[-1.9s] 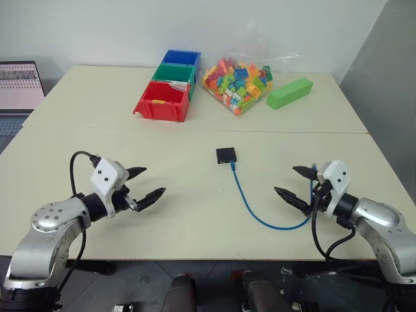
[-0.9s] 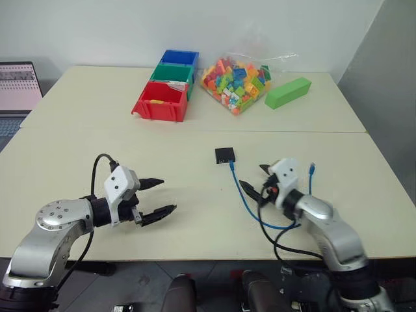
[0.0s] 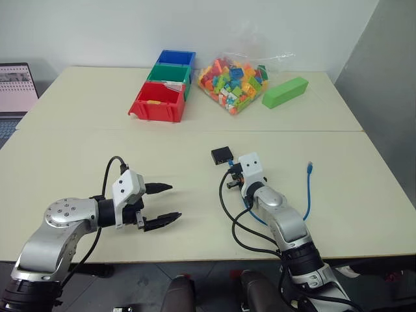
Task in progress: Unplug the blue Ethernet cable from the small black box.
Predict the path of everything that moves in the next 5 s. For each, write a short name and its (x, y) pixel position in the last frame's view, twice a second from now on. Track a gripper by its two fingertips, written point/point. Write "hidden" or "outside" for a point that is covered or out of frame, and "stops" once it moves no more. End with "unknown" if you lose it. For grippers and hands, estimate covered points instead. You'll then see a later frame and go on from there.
small black box: (222, 155) (210, 169) (199, 183) (194, 190) (192, 194) (191, 198) (190, 200) stops
blue Ethernet cable: (272, 226) (276, 216) (281, 205) (283, 202) (284, 205) (284, 207) (281, 209) (280, 208) (280, 208) (280, 210) (280, 213)
left gripper: (173, 187)/(182, 214) (182, 186)/(188, 205) (190, 185)/(194, 196) (193, 186)/(196, 194) (193, 190)/(194, 198) (192, 194)/(193, 202) (191, 196)/(192, 204) stops
right gripper: (234, 168)/(229, 170) (227, 171)/(225, 174) (220, 174)/(221, 179) (218, 175)/(218, 183) (217, 174)/(217, 189) (216, 173)/(215, 196) (209, 182)/(206, 198) (207, 188)/(205, 203) (204, 188)/(201, 203) (204, 190)/(201, 203) (204, 193)/(202, 201)

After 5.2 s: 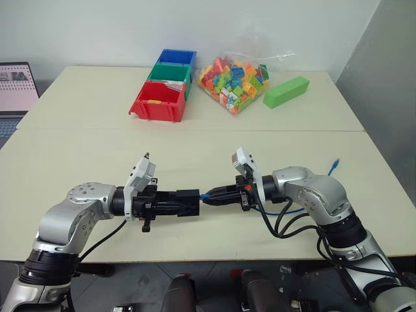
small black box: (188, 203) (191, 202) (194, 202) (194, 202) (195, 202) (195, 203) (197, 206) (198, 206) stops
blue Ethernet cable: (280, 214) (280, 216) (281, 218) (281, 218) (281, 218) (282, 219) (283, 220) stops
left gripper: (189, 199)/(190, 207) (192, 199)/(193, 207) (195, 198)/(196, 207) (196, 198)/(196, 207) (196, 198)/(197, 207) (197, 199)/(197, 209) (199, 201)/(199, 210) (200, 201)/(200, 211) stops
right gripper: (205, 194)/(202, 201) (207, 194)/(203, 205) (209, 193)/(205, 208) (211, 193)/(207, 204) (213, 194)/(209, 201) (214, 194)/(210, 204) (213, 195)/(210, 205) (214, 195)/(211, 204) (216, 196)/(212, 203) (217, 198)/(213, 205) (218, 200)/(214, 207)

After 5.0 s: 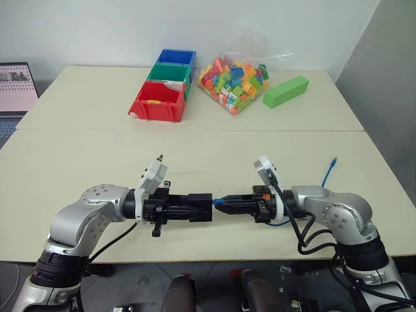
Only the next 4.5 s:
small black box: (200, 207) (201, 209) (200, 208) (200, 208) (200, 209) (190, 202) (180, 179) (145, 134) (141, 145) (140, 147)
blue Ethernet cable: (285, 223) (285, 225) (285, 224) (286, 222) (289, 220) (299, 212) (304, 204) (302, 200) stops
left gripper: (202, 203)/(202, 212) (202, 205)/(202, 214) (202, 204)/(202, 213) (201, 203)/(202, 212) (201, 204)/(202, 214) (191, 197)/(193, 206) (179, 174)/(184, 182) (143, 129)/(155, 136) (135, 144)/(154, 149) (122, 157)/(142, 167)
right gripper: (218, 200)/(214, 207) (215, 200)/(213, 213) (215, 198)/(212, 210) (217, 199)/(213, 209) (221, 201)/(217, 209) (237, 185)/(233, 190) (252, 145)/(245, 150) (233, 137)/(219, 155) (228, 143)/(215, 161) (243, 154)/(231, 174)

